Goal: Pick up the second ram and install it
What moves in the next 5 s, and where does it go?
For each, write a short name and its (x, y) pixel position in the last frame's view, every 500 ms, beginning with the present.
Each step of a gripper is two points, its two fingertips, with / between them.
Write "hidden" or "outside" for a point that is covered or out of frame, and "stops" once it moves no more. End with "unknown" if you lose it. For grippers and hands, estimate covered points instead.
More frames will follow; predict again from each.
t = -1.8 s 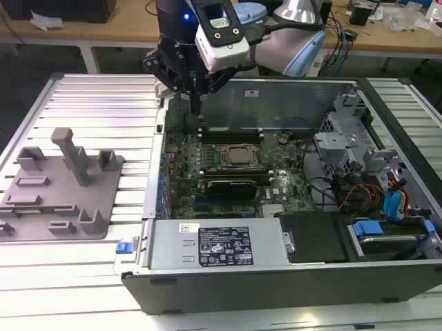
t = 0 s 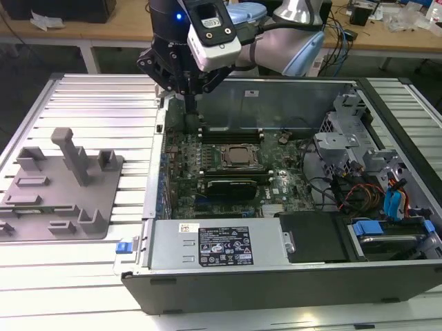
gripper: (189, 122)/(189, 122) (182, 122)/(182, 122) (179, 122)/(179, 122) (175, 122)/(175, 122) (174, 122)/(174, 122) (172, 122)/(172, 122) (171, 122)/(171, 122) (165, 122)/(165, 122) (161, 122)/(161, 122) (158, 122)/(158, 122) (152, 122)/(152, 122)

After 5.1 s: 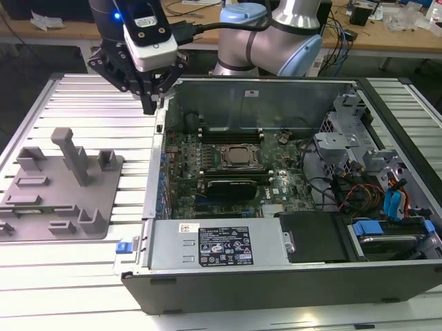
gripper: (150, 122)/(150, 122) (142, 122)/(142, 122) (137, 122)/(137, 122) (133, 123)/(133, 123) (128, 123)/(128, 123) (121, 123)/(121, 123) (109, 126)/(109, 126) (100, 128)/(100, 128) (80, 130)/(80, 130) (57, 132)/(57, 132) (45, 133)/(45, 133)

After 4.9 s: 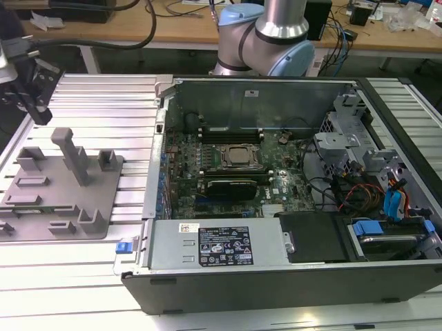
gripper: (46, 133)/(46, 133) (35, 134)/(35, 134) (30, 138)/(30, 138) (22, 145)/(22, 145) (15, 155)/(15, 155) (13, 161)/(13, 161) stops

